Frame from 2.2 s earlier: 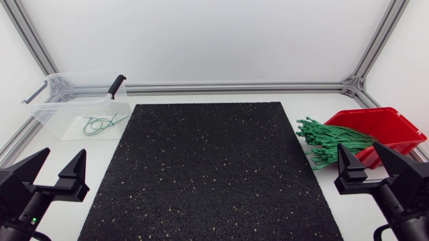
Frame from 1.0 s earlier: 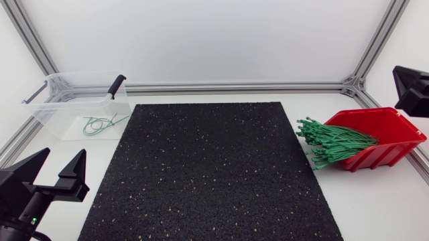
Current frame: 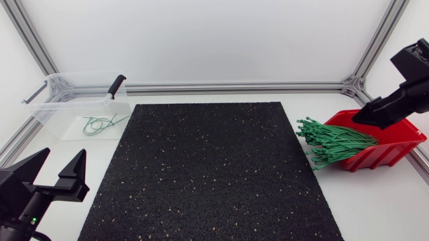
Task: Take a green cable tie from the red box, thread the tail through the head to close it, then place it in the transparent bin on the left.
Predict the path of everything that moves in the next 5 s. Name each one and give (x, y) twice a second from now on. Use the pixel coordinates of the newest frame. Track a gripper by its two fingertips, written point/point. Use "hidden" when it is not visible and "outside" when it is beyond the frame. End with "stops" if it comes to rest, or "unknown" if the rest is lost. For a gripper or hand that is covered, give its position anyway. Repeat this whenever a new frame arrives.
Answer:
green cable tie: (355, 145) (355, 145) (355, 145) (355, 145) (355, 145) (355, 145) (355, 145) (355, 145) (360, 140) (365, 136) (369, 131)
robot's right gripper: (348, 121)/(376, 107) (360, 151)/(371, 127) (367, 173)/(366, 146) (361, 176)/(357, 153) (351, 159)/(349, 143) (345, 152)/(343, 143) (343, 152)/(342, 143) (342, 149)/(341, 144) (341, 149)/(341, 145) (341, 146)/(341, 146) (351, 121)/(351, 121)

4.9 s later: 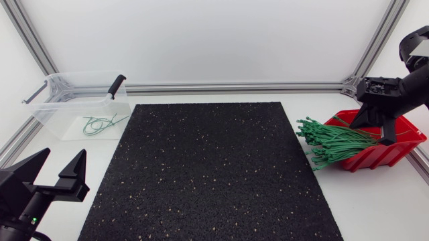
green cable tie: (369, 132) (356, 128) (296, 140) (248, 170) (228, 157) (230, 153) (248, 151) (261, 153) (254, 168) (250, 177) (250, 177)
robot's right gripper: (349, 129)/(349, 129) (333, 117)/(333, 117) (269, 129)/(269, 129) (214, 163)/(214, 163) (203, 135)/(203, 135) (207, 127)/(207, 127) (225, 115)/(225, 115) (231, 138)/(231, 138) (220, 163)/(220, 163) (214, 175)/(216, 167) (224, 159)/(231, 145)

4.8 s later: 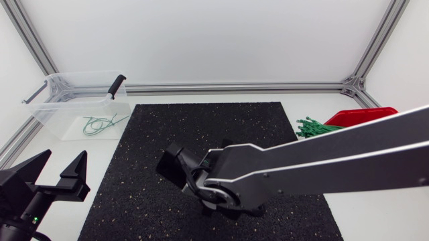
green cable tie: (250, 177) (250, 177) (250, 177) (250, 177) (245, 190) (241, 198) (241, 198) (245, 194) (242, 180) (239, 176) (239, 176)
robot's right gripper: (216, 177)/(220, 164) (229, 157)/(236, 146) (225, 171)/(231, 160) (226, 173)/(232, 161) (223, 201)/(227, 187) (222, 206)/(227, 193) (218, 212)/(220, 203) (221, 202)/(221, 201) (219, 157)/(219, 157) (218, 182)/(219, 175) (223, 180)/(226, 166)

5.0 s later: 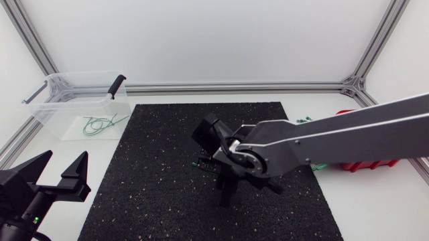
green cable tie: (239, 176) (239, 176) (241, 180) (242, 185) (242, 185) (242, 185) (242, 180) (240, 162) (238, 144) (236, 139) (231, 141)
robot's left gripper: (54, 152)/(91, 153) (54, 152)/(91, 153) (54, 152)/(91, 153) (54, 152)/(91, 153) (54, 152)/(91, 153) (54, 152)/(91, 153) (54, 152)/(92, 153) (55, 152)/(93, 154) (70, 157)/(101, 155) (113, 158)/(130, 145) (155, 154)/(169, 132)
robot's right gripper: (223, 180)/(226, 166) (221, 175)/(226, 163) (216, 188)/(220, 174) (221, 187)/(224, 173) (229, 201)/(228, 186) (227, 215)/(224, 202) (224, 207)/(223, 204) (213, 161)/(213, 161) (210, 141)/(210, 141) (206, 133)/(206, 133) (197, 137)/(197, 137)

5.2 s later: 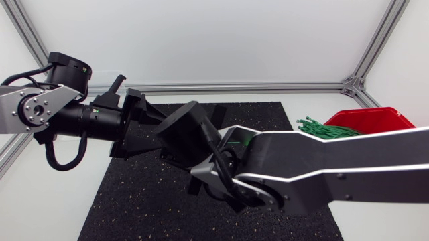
green cable tie: (229, 142) (229, 141) (230, 139) (230, 140) (230, 141) (233, 143) (224, 149) (218, 159) (219, 172) (222, 182) (222, 186)
robot's left gripper: (163, 148)/(176, 125) (172, 144)/(180, 124) (174, 136)/(177, 127) (177, 137)/(179, 129) (179, 137)/(181, 130) (179, 133)/(180, 133) (169, 137)/(169, 136) (169, 137)/(169, 136) (170, 143)/(170, 143) (174, 148)/(174, 149) (171, 150)/(172, 151)
robot's right gripper: (195, 139)/(195, 139) (190, 133)/(190, 133) (190, 137)/(190, 137) (190, 137)/(190, 137) (191, 138)/(191, 138) (191, 137)/(191, 137) (200, 142)/(203, 131) (196, 149)/(201, 138) (190, 159)/(194, 150) (190, 164)/(192, 158) (192, 169)/(192, 168)

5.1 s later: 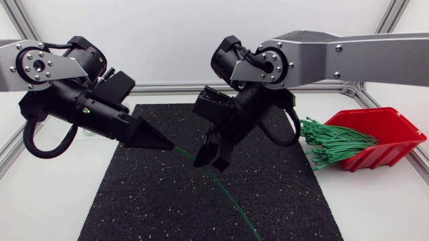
green cable tie: (222, 187) (231, 177) (240, 168) (245, 164) (236, 173) (224, 178) (216, 173) (208, 166) (209, 166) stops
robot's left gripper: (170, 148)/(173, 151) (164, 123)/(172, 119) (165, 125)/(177, 118) (169, 129)/(182, 119) (168, 116)/(180, 106) (179, 117)/(191, 112) (189, 112)/(200, 106) (195, 107)/(204, 99) (201, 104)/(206, 98) stops
robot's right gripper: (192, 168)/(193, 168) (207, 143)/(207, 143) (218, 139)/(218, 139) (230, 147)/(230, 147) (220, 155)/(220, 155) (207, 157)/(207, 157) (200, 149)/(200, 149) (193, 141)/(193, 141) (194, 140)/(194, 140) (197, 138)/(197, 138) (197, 137)/(197, 137)

